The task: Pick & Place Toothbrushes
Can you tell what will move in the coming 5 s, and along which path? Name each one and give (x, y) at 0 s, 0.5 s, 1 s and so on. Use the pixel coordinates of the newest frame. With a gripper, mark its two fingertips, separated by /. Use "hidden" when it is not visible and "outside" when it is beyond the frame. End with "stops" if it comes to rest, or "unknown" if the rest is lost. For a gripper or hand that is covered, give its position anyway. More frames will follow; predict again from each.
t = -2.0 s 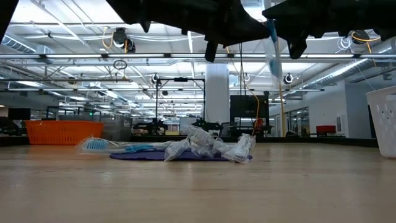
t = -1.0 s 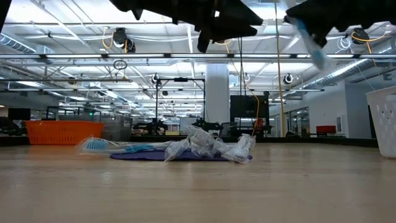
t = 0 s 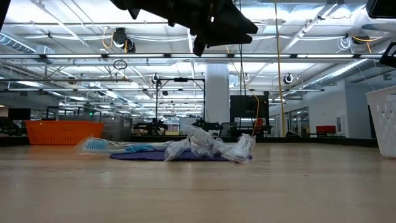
wrapped blue toothbrush: (381, 28) (389, 62) hidden hidden hidden hidden hidden hidden hidden hidden hidden
wrapped blue toothbrush: (127, 147) (127, 147) (127, 147) (127, 147) (127, 147) (127, 147) (126, 147) (132, 134) (170, 90) (229, 40) (246, 36)
robot's left gripper: (250, 39)/(255, 31) (250, 40)/(255, 31) (240, 61)/(245, 53) (187, 112)/(193, 110) (148, 128)/(153, 127) (142, 141)/(148, 139) (134, 149)/(141, 148) (138, 145)/(139, 145) (185, 78)/(185, 78) (232, 30)/(232, 30) (246, 25)/(246, 25)
robot's right gripper: outside outside outside/(366, 12) outside/(319, 3) (296, 20)/(292, 27) (290, 31)/(288, 37) (288, 31)/(286, 37) (288, 31)/(286, 37) (287, 29)/(285, 35) (277, 14)/(276, 21) (262, 22)/(263, 29)

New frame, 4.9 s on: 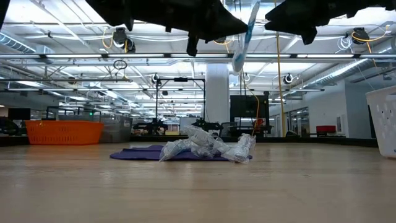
wrapped blue toothbrush: (246, 36) (246, 36) (263, 37) (290, 40) (355, 49) (383, 55) (384, 66) (382, 81) (381, 93) stops
wrapped black toothbrush: (242, 149) (242, 149) (242, 149) (242, 149) (242, 149) (242, 149) (242, 149) (242, 149) (243, 149) (251, 150) (258, 151)
wrapped gray toothbrush: (213, 146) (213, 146) (213, 146) (213, 146) (213, 146) (213, 146) (213, 146) (213, 146) (215, 146) (221, 147) (228, 147)
purple cloth: (181, 154) (181, 154) (181, 154) (181, 154) (181, 154) (181, 154) (181, 154) (181, 154) (181, 154) (185, 154) (189, 154)
robot's left gripper: (246, 26)/(246, 26) (246, 27)/(246, 27) (244, 32)/(246, 30) (235, 37)/(239, 32) (234, 40)/(238, 36) (234, 40)/(238, 36) (232, 48)/(236, 44) (198, 99)/(203, 95) (179, 119)/(185, 115) (176, 146)/(183, 142) (185, 158)/(187, 157)
robot's right gripper: (266, 19)/(266, 26) (248, 19)/(249, 26) (247, 26)/(247, 27) (286, 20)/(285, 22) (383, 45)/(382, 48) outside outside (365, 13)/(350, 33) (302, 22)/(295, 32) (295, 22)/(289, 31) (293, 29)/(288, 38)

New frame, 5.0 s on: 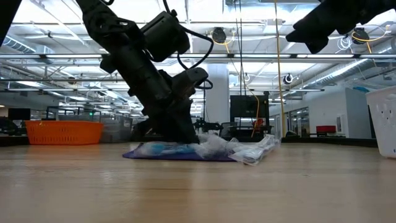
wrapped blue toothbrush: (173, 149) (164, 124) (218, 48) (224, 33) (225, 35) (240, 39) (293, 33) (333, 35) (365, 43) (385, 49) hidden
robot's left gripper: (185, 158)/(187, 157) (189, 119)/(190, 119) (228, 35)/(228, 35) (231, 16)/(231, 16) (231, 18)/(231, 18) (229, 27)/(229, 26) (222, 31)/(224, 27) (222, 31)/(224, 28) (222, 32)/(223, 29) (221, 35)/(222, 32) (215, 51)/(217, 48)
robot's right gripper: (293, 29)/(288, 38) (293, 29)/(288, 38) (275, 5)/(270, 15) (247, 9)/(245, 18) (239, 1)/(238, 11) (235, 16)/(235, 16) (260, 13)/(260, 14) (336, 7)/(336, 8) outside outside (389, 31)/(379, 48)

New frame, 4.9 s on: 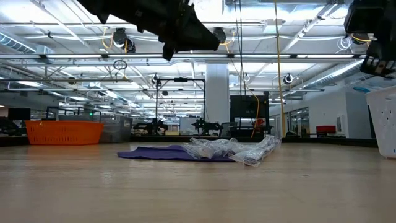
wrapped black toothbrush: (258, 151) (258, 151) (258, 151) (258, 151) (258, 150) (258, 149) (249, 135) (235, 111) (237, 75) (239, 38) (241, 2)
wrapped gray toothbrush: (228, 147) (228, 147) (228, 147) (228, 147) (228, 147) (230, 147) (234, 147) (241, 147) stops
robot's left gripper: (217, 46)/(219, 43) (212, 57)/(214, 55) (209, 64)/(210, 62) (207, 67)/(209, 65) (205, 71)/(207, 70) (204, 73)/(205, 72) (204, 73)/(205, 72) (204, 72)/(206, 71) (199, 60)/(201, 59) (194, 44)/(196, 42) (207, 4)/(208, 1)
robot's right gripper: outside/(388, 57) (335, 28)/(324, 41) (284, 108)/(278, 109) (272, 126)/(264, 124) (271, 141)/(262, 136) (283, 149)/(274, 144) (280, 147)/(279, 146) (268, 113)/(268, 113) (259, 83)/(259, 83) (247, 19)/(247, 19) outside

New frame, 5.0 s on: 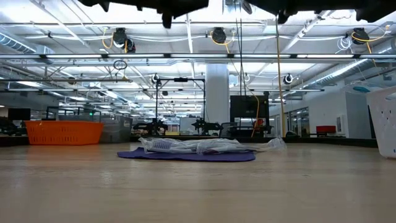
wrapped black toothbrush: (241, 2) (237, 1) (231, 2) (225, 5) (219, 10) (189, 33) (123, 60) (85, 81) (72, 98) (68, 107) (75, 116)
robot's left gripper: (207, 4)/(208, 1) outside outside outside outside (189, 11)/(189, 10) (124, 51)/(124, 51) (91, 74)/(92, 74) (85, 89)/(85, 90) (80, 102)/(81, 103) (79, 102)/(82, 107)
robot's right gripper: outside outside outside (229, 9)/(229, 9) (229, 12)/(229, 12) (229, 23)/(230, 25) (228, 32)/(230, 34) stops

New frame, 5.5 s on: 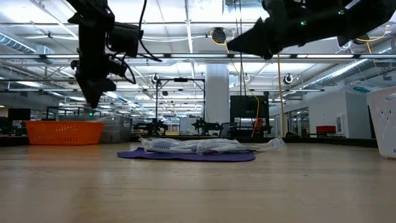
wrapped gray toothbrush: (241, 147) (241, 147) (241, 147) (241, 140) (238, 107) (234, 73) (224, 30) (217, 25) (185, 36) (146, 49) (115, 59)
robot's left gripper: (88, 102)/(92, 108) (132, 96)/(136, 100) (137, 94)/(142, 97) (140, 92)/(145, 95) (140, 92)/(145, 95) (156, 87)/(161, 87) (202, 26)/(205, 17) (205, 10)/(208, 3) (206, 8)/(206, 8) (175, 31)/(175, 31) (108, 63)/(108, 63)
robot's right gripper: (229, 43)/(230, 45) (252, 93)/(250, 94) (268, 132)/(264, 131) (270, 149)/(262, 144) (275, 141)/(275, 141) (259, 90)/(259, 90) (235, 33)/(235, 33) (222, 28)/(222, 28) (221, 28)/(221, 28) (223, 37)/(225, 38) (224, 38)/(225, 40)

